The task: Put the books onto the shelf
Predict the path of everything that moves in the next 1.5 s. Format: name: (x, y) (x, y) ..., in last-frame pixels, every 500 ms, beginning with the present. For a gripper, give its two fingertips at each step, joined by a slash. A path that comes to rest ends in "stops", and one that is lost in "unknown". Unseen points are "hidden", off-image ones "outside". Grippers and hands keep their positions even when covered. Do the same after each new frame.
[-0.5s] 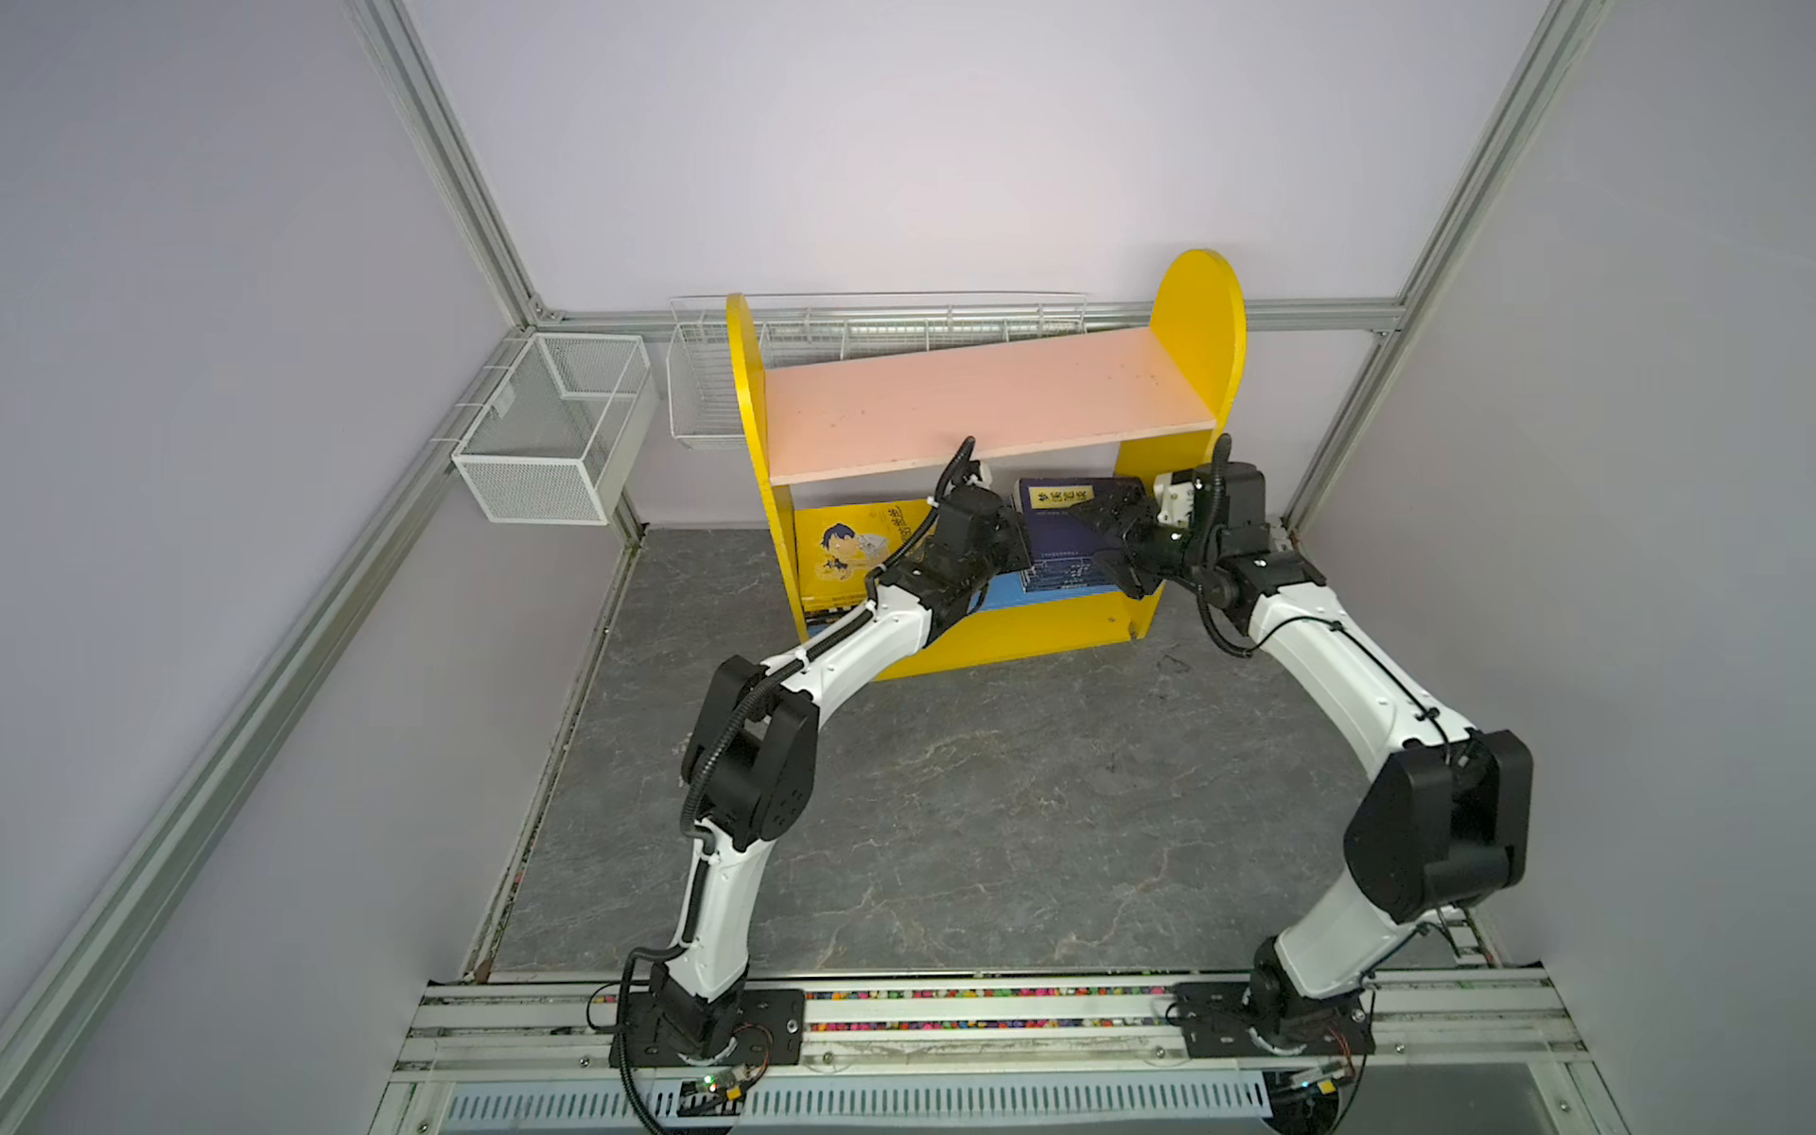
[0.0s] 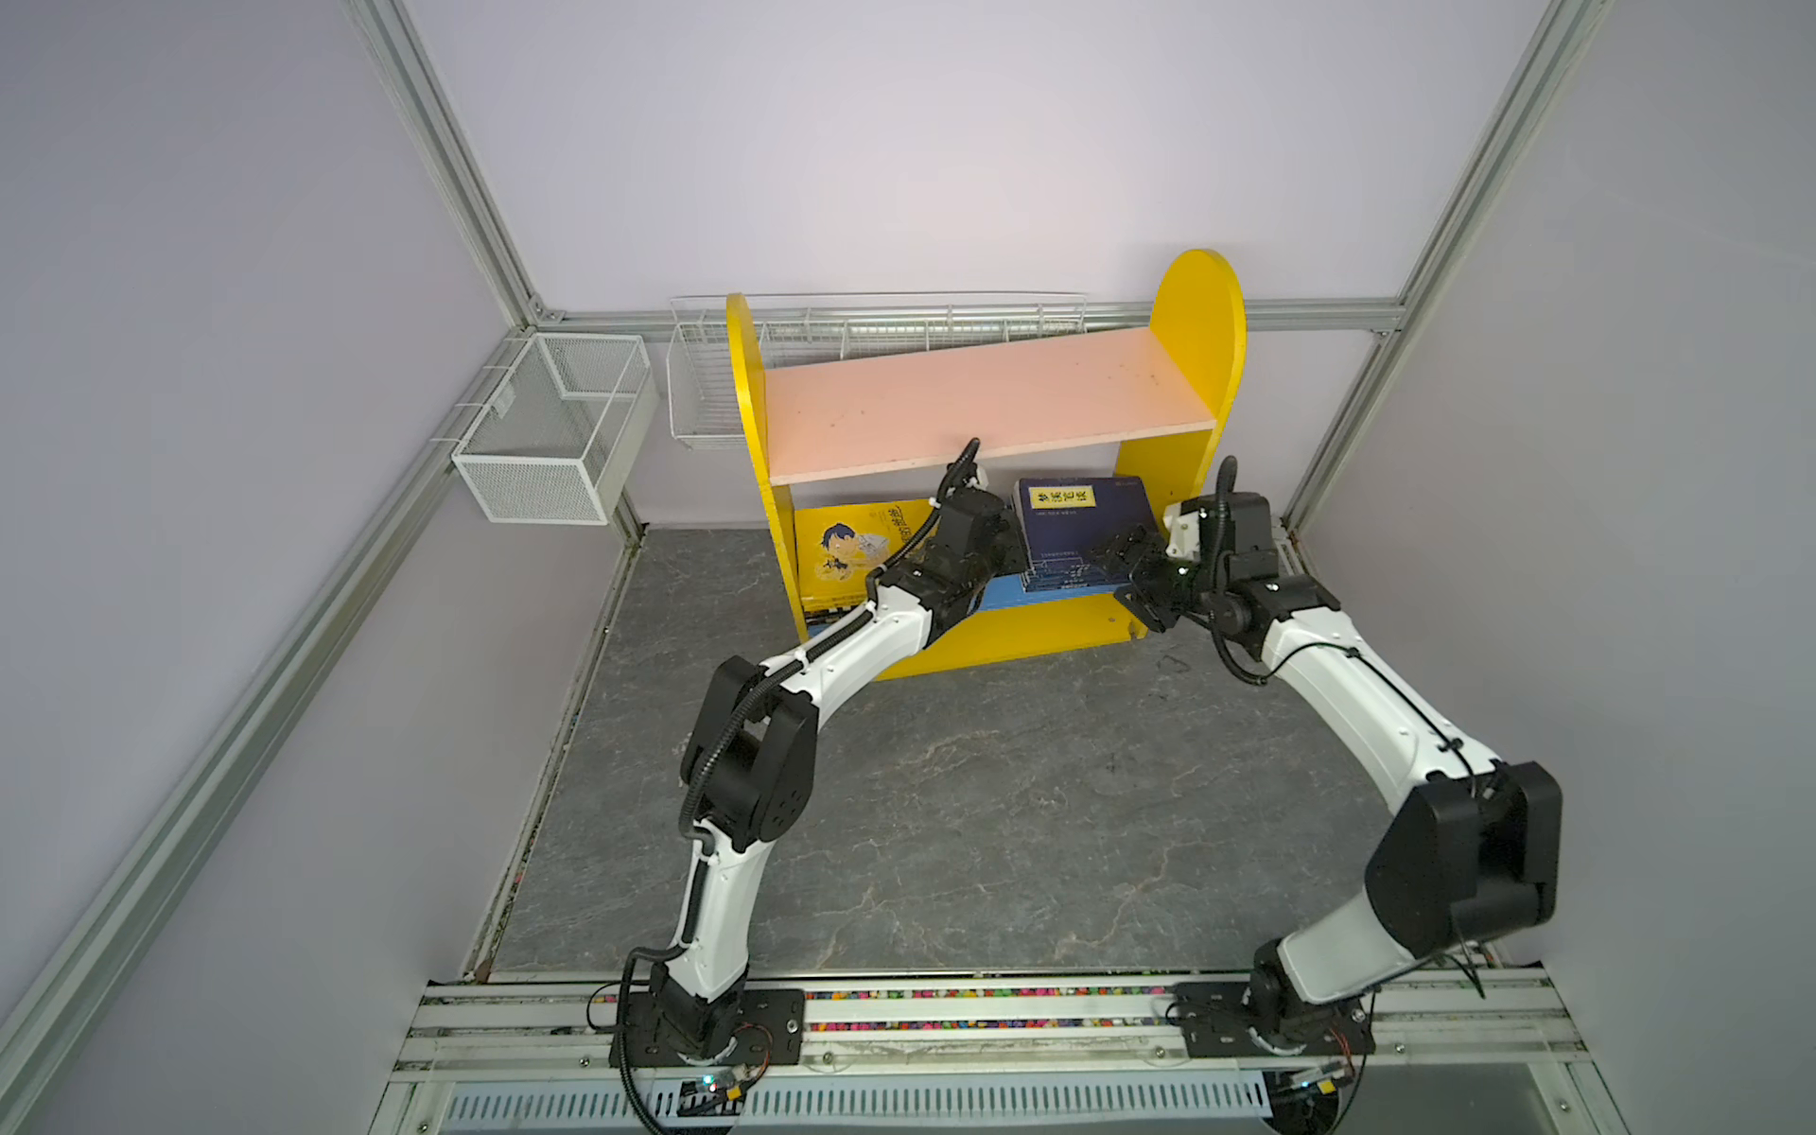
left gripper: (1013, 531)/(1021, 565) (950, 587)/(956, 610) (713, 660)/(725, 689) (634, 698)/(646, 729)
right gripper: (1112, 548)/(1118, 593) (1192, 627)/(1175, 667) (1200, 662)/(1189, 695) (1195, 680)/(1189, 712)

